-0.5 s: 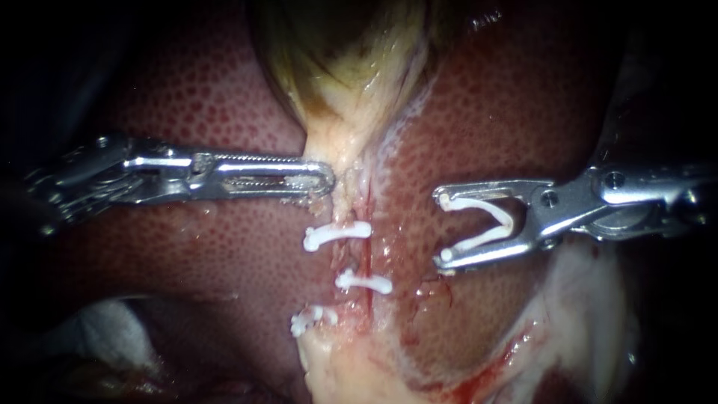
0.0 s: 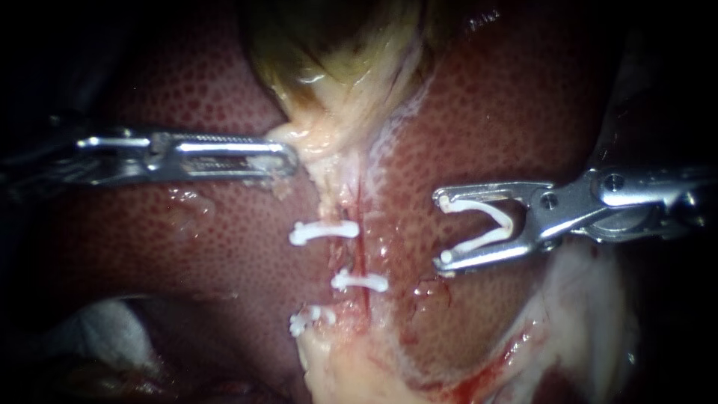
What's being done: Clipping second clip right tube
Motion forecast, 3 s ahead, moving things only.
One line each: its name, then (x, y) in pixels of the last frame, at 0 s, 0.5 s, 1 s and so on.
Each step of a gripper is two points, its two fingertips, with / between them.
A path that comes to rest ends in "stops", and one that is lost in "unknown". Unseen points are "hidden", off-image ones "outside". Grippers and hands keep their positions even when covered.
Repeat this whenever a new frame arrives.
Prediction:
white surgical clip: (476, 231) (435, 238) (393, 245) (357, 260) (341, 282) (335, 277) (338, 275)
left gripper: (294, 154)/(297, 163) (279, 147)/(282, 156) (264, 141)/(267, 149) (258, 139)/(261, 147) (263, 141)/(266, 149) stops
right gripper: (436, 196)/(438, 268) (400, 208)/(398, 271) (364, 219)/(359, 275) (334, 235)/(324, 288) (315, 265)/(310, 310) (305, 276)/(302, 297) (306, 276)/(305, 288)

